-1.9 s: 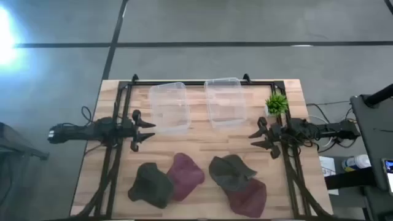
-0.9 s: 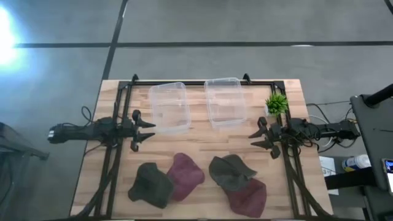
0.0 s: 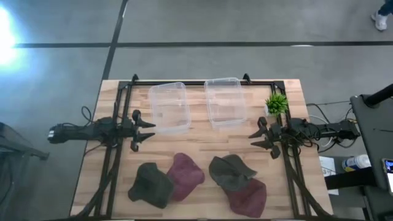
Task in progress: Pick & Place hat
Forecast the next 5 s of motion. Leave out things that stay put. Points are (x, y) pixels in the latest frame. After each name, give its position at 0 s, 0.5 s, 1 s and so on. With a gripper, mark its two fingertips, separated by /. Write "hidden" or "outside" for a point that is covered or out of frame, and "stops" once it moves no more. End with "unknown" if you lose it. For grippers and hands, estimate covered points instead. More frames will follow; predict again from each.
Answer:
dark grey cap: (231, 173) (231, 173) (231, 173) (231, 173) (231, 173) (231, 164) (233, 120) (230, 91) (222, 91) (220, 98) (220, 98)
robot's left gripper: (156, 126)/(155, 133) (156, 126)/(155, 133) (156, 126)/(155, 133) (156, 126)/(155, 133) (156, 126)/(155, 133) (156, 126)/(155, 133) (156, 126)/(155, 133) (156, 126)/(155, 133) (155, 126)/(155, 133) (152, 121)/(149, 123) (149, 126)/(145, 126)
robot's right gripper: (251, 143)/(249, 138) (251, 141)/(248, 139) (253, 140)/(250, 139) (257, 163)/(257, 158) (258, 178)/(256, 167) (248, 180)/(248, 172) (237, 154)/(237, 154) (232, 99)/(232, 99) (220, 101)/(222, 101) (218, 111)/(224, 105) (210, 146)/(216, 143)

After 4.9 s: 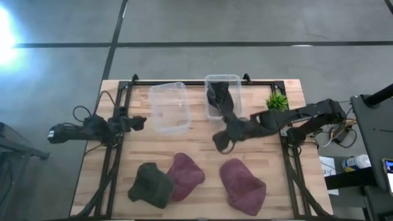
dark grey cap: (152, 186) (152, 186) (152, 186) (155, 185) (166, 184) (169, 179) (194, 137) (227, 85) (226, 89) (221, 99) (221, 99)
maroon cap: (183, 177) (183, 177) (183, 177) (185, 175) (193, 169) stops
robot's left gripper: (148, 120)/(143, 120) (145, 156)/(145, 160) (139, 185)/(139, 190) (151, 199)/(152, 203) (165, 193)/(166, 197) (168, 195)/(169, 199) (169, 184)/(169, 188) (167, 165)/(168, 170) (166, 167)/(168, 171) (166, 171)/(167, 174) (171, 191)/(171, 197)
robot's right gripper: (213, 139)/(219, 136) (193, 167)/(200, 165) (185, 182)/(191, 181) (181, 198)/(187, 197) (178, 193)/(184, 191) (178, 190)/(179, 189) (200, 149)/(200, 149) (236, 93)/(236, 93) (227, 108)/(227, 108) (224, 115)/(229, 112) (226, 126)/(232, 120)

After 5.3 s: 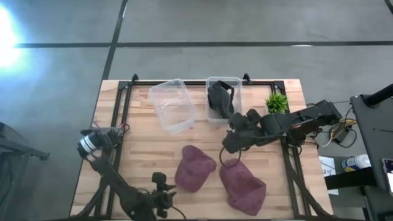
maroon cap: (194, 168) (194, 168) (197, 162) (200, 158) (200, 157) (199, 155) (199, 155) (201, 154) (206, 153) (209, 155) (207, 149)
robot's left gripper: (176, 187)/(177, 192) (183, 192)/(184, 197) (183, 179)/(184, 183) (186, 171)/(187, 175) (188, 170)/(189, 173) (186, 161)/(187, 165) (181, 169)/(182, 174) (181, 160)/(182, 164) (190, 159)/(191, 163) (195, 156)/(196, 159) (193, 151)/(193, 151)
robot's right gripper: (227, 132)/(233, 125) (229, 136)/(235, 128) (230, 138)/(235, 130) (224, 169)/(229, 162) (214, 154)/(217, 150) (214, 155)/(215, 154) (210, 156)/(212, 154) (211, 157)/(212, 155) (211, 158)/(213, 156) (210, 160)/(211, 158) (210, 148)/(212, 145)

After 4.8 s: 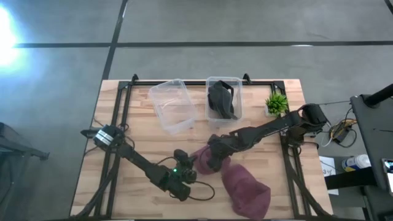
maroon cap: (210, 157) (202, 134) (190, 105) (174, 106) (165, 112) stops
maroon cap: (246, 192) (247, 192) (247, 192) (247, 192) (247, 192) (247, 192) (246, 192) (231, 192) (212, 192) stops
clear plastic bin: (173, 106) (173, 106) (173, 106) (173, 106) (166, 108) stops
robot's left gripper: (198, 155)/(198, 155) (181, 139)/(181, 139) (170, 110)/(170, 110) (156, 93)/(156, 93) (156, 105)/(155, 107) (161, 107)/(161, 112) (196, 158)/(196, 165) (191, 164)/(192, 170) (194, 167)/(196, 172) (190, 165)/(193, 168) (191, 169)/(194, 171)
robot's right gripper: (210, 158)/(211, 156) (215, 127)/(216, 125) (234, 107)/(236, 105) (234, 112)/(236, 109) (235, 130)/(238, 128) (251, 169)/(255, 163) (257, 201)/(262, 196) (222, 192)/(226, 187) (223, 198)/(227, 193) (224, 209)/(228, 205) (225, 211)/(230, 207)

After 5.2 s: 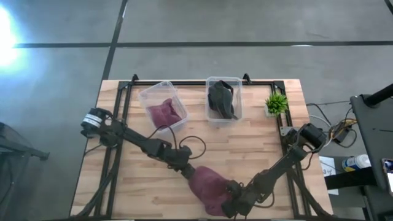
maroon cap: (212, 191) (214, 192) (209, 190) (207, 179) (172, 104) (171, 102) (156, 114) (167, 107) stops
clear plastic bin: (163, 108) (163, 108) (163, 108) (163, 108) (163, 108) (163, 108) (152, 115) (163, 107) stops
robot's left gripper: (191, 169)/(193, 172) (200, 175)/(203, 177) (203, 181)/(205, 183) (199, 174)/(199, 174) (164, 121)/(165, 121) (166, 111)/(166, 111) (156, 122)/(157, 123) (158, 104)/(160, 106) (158, 91)/(165, 97) (168, 94)/(172, 101) (203, 146)/(201, 154)
robot's right gripper: (225, 211)/(230, 207) (225, 210)/(230, 206) (218, 201)/(223, 197) (218, 199)/(222, 195) (230, 172)/(233, 167) (230, 169)/(233, 163) (230, 169)/(234, 163) (230, 169)/(234, 163) (231, 170)/(234, 164) (237, 172)/(237, 165) (251, 173)/(243, 166)

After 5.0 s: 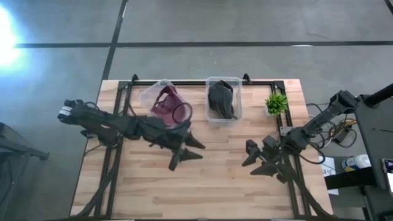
robot's left gripper: (203, 146)/(201, 154) (176, 135)/(174, 142) (150, 120)/(148, 127) (144, 118)/(143, 124) (151, 127)/(150, 133) (152, 121)/(153, 128) (154, 117)/(155, 124) stops
robot's right gripper: (251, 173)/(243, 166) (259, 159)/(252, 152) (263, 146)/(258, 138) (258, 119)/(258, 114) (257, 120)/(258, 115) (257, 120)/(257, 115) (257, 120)/(258, 115) (257, 120)/(258, 115) (257, 120)/(258, 115) (257, 136)/(255, 127) (254, 135)/(252, 127)

